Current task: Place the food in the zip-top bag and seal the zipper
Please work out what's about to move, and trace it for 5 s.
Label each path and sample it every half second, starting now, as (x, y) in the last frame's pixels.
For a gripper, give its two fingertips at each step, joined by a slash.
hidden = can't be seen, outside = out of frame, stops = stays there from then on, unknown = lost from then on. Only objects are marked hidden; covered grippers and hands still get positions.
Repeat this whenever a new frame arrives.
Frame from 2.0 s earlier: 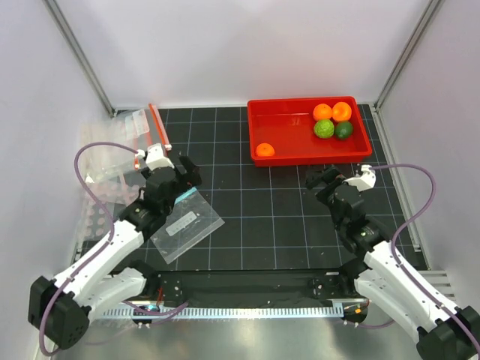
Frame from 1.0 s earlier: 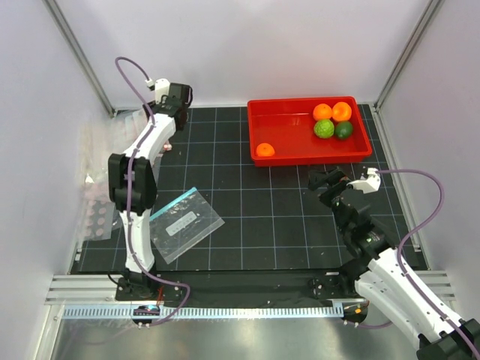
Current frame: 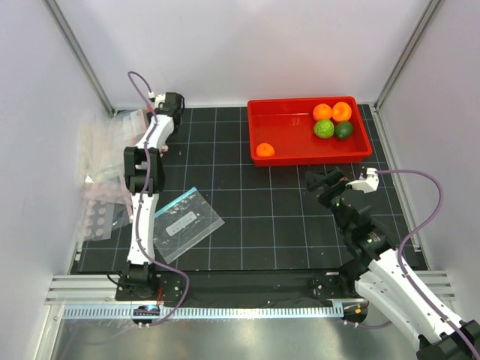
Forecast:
clear bag with orange zipper: (127, 137) (126, 138) (130, 138) (135, 138) (135, 138) (134, 138) (137, 134) (180, 146) (210, 170) (224, 174) (234, 178)
robot's left gripper: (153, 138)/(163, 136) (156, 140)/(156, 140) (158, 141)/(171, 140) (159, 137)/(172, 135) (162, 147)/(170, 146) (165, 148)/(165, 148) (158, 130)/(158, 130) (211, 152)/(211, 152) (225, 190)/(225, 190) (246, 195)/(246, 195) (252, 199)/(252, 199)
robot's right gripper: (308, 173)/(325, 186) (308, 173)/(324, 186) (308, 173)/(325, 186) (306, 174)/(324, 187) (306, 174)/(324, 187) (306, 174)/(324, 187) (306, 174)/(323, 187) (297, 175)/(314, 183) (282, 177)/(291, 178) (269, 183)/(278, 184) (266, 184)/(275, 184)

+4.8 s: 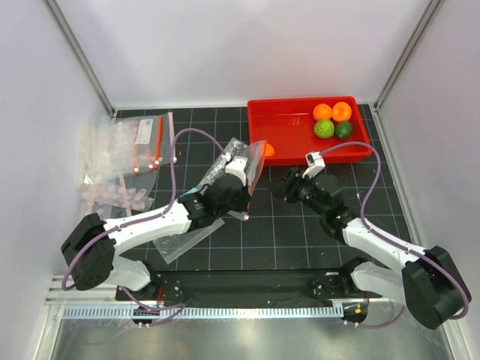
clear bag with orange zipper: (231, 178) (239, 178) (243, 178) (239, 182) (237, 183) (235, 184) (232, 178) (229, 171) (232, 169) (221, 174) (210, 178)
robot's left gripper: (250, 197)/(250, 197) (258, 200)/(258, 201) (260, 202)/(260, 202) (252, 196)/(261, 200) (250, 194)/(258, 197) (248, 193)/(251, 193) (231, 179)/(232, 179) (216, 177)/(216, 177) (232, 170)/(232, 170) (219, 175)/(219, 175) (222, 176)/(222, 176)
robot's right gripper: (266, 184)/(275, 184) (265, 186)/(274, 187) (270, 186)/(272, 186) (266, 189)/(266, 189) (258, 192)/(258, 192) (258, 193)/(258, 193) (264, 187)/(265, 187) (271, 184)/(271, 184) (264, 185)/(280, 187) (285, 168)/(305, 174) (303, 128)/(326, 138)

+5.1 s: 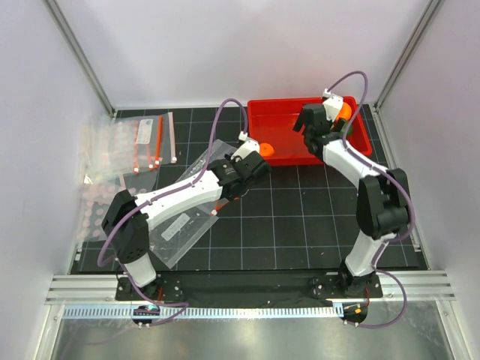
clear bag with orange zipper: (210, 178) (210, 179) (210, 179) (214, 182) (216, 184) (222, 187) (223, 185) (219, 184) (215, 184) stops
bumpy light green fruit: hidden hidden hidden (277, 148) (266, 172) (253, 182) (232, 189) (210, 191) (203, 191) stops
robot's left gripper: (222, 176)/(222, 176) (223, 176)/(223, 176) (223, 176)/(223, 176) (226, 180)/(226, 180) (227, 181)/(227, 182) (232, 186)/(232, 186) (234, 179)/(234, 179) (222, 173)/(222, 173) (215, 171)/(215, 171) stops
robot's right gripper: (305, 125)/(328, 134) (313, 124)/(333, 133) (313, 128)/(329, 134) (276, 134)/(295, 137) (267, 167)/(283, 168) (245, 179)/(261, 177) (238, 184)/(257, 180) (250, 173)/(269, 170) (301, 134)/(326, 144) (333, 129)/(354, 142) (335, 119)/(354, 130)

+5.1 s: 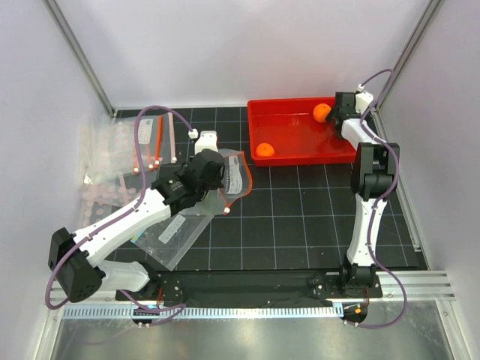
clear bag with orange zipper: (215, 185) (215, 185) (215, 186) (216, 187) (220, 185) (226, 177) (227, 177) (225, 178) (221, 178) stops
bumpy light green fruit: (199, 192) (199, 192) (199, 192) (203, 193) (213, 192) (215, 191) (211, 191) (208, 191) (203, 191) stops
dark green lime: hidden hidden hidden (253, 158) (237, 169) (231, 182) (230, 184) (228, 186) (222, 187) stops
robot's left gripper: (216, 173)/(216, 173) (216, 174)/(216, 174) (218, 175)/(218, 175) (222, 177)/(222, 177) (225, 172)/(225, 172) (225, 164)/(225, 164) (217, 166)/(217, 166) stops
robot's right gripper: (336, 121)/(355, 132) (333, 131)/(347, 139) (301, 118)/(319, 125) (246, 164)/(263, 163) (230, 177)/(247, 173) (235, 168)/(259, 164) (279, 132)/(303, 139) (304, 108)/(326, 119) (314, 109)/(332, 120) (317, 105)/(332, 115) (317, 105)/(331, 116)

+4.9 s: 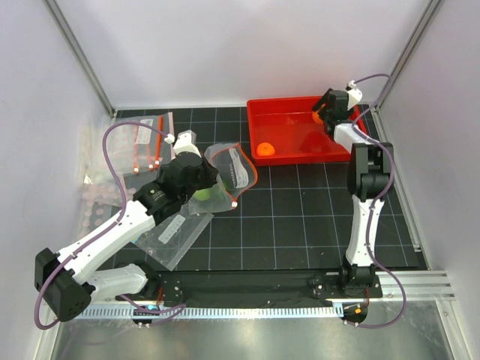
clear bag with orange zipper: (220, 178) (220, 180) (219, 181) (216, 180) (213, 183) stops
bumpy light green fruit: (202, 191) (202, 191) (201, 191) (199, 191) (195, 193) stops
dark green lime: (221, 187) (221, 188) (220, 188) (216, 190) (212, 193) (209, 195) stops
round orange: (321, 115) (294, 123) (258, 150) (239, 170) (229, 184) (227, 187) (226, 189) stops
yellow-orange fruit: hidden (341, 111) (341, 111) (341, 111) (341, 111) (341, 111) hidden hidden hidden (313, 94) (280, 115)
robot's right gripper: (317, 106)/(331, 117) (296, 108)/(310, 120) (247, 142)/(265, 143) (227, 165)/(245, 162) (225, 168)/(247, 164) (287, 117)/(310, 126) (322, 95)/(342, 109) (331, 109)/(351, 119) (343, 115)/(354, 121) (320, 110)/(331, 114) (277, 123)/(291, 124)

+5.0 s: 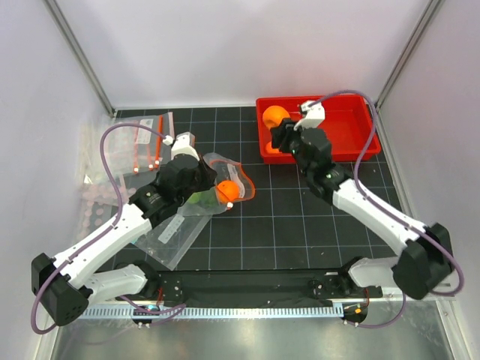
clear bag with orange zipper: (214, 186) (212, 185) (212, 186) (210, 188) (213, 187) (215, 186) (225, 173) (226, 178) stops
bumpy light green fruit: (193, 194) (190, 194) (190, 194) (196, 199) (198, 201) (200, 204) (232, 195) (231, 201) (224, 204) stops
dark green lime: (208, 197) (205, 197) (205, 198) (212, 201) (216, 202) (219, 204) (243, 188) (243, 194) (239, 195) stops
round orange: (227, 191) (224, 190) (223, 193) (229, 194) (228, 191) (227, 188) (227, 179) (220, 182) (214, 183) stops
yellow-orange fruit: (275, 118) (245, 159) (229, 177) (219, 178) (213, 179) (207, 181) (229, 168) (233, 177) (227, 182) (225, 182) (223, 182)
clear bag with blue zipper: (172, 229) (171, 229) (171, 229) (171, 229) (173, 228) (174, 228) (181, 228) (185, 227) stops
robot's left gripper: (214, 172)/(215, 172) (211, 170)/(211, 170) (213, 172)/(213, 172) (217, 173)/(217, 173) (205, 169)/(205, 169) (196, 166)/(196, 166) (203, 168)/(203, 167) stops
robot's right gripper: (274, 129)/(288, 129) (245, 170)/(257, 166) (232, 187)/(243, 182) (220, 186)/(240, 176) (234, 178)/(253, 173) (243, 185)/(244, 184) (241, 149)/(241, 149) (246, 169)/(246, 169) (245, 169)/(266, 166) (277, 144)/(302, 148) (274, 143)/(298, 145)

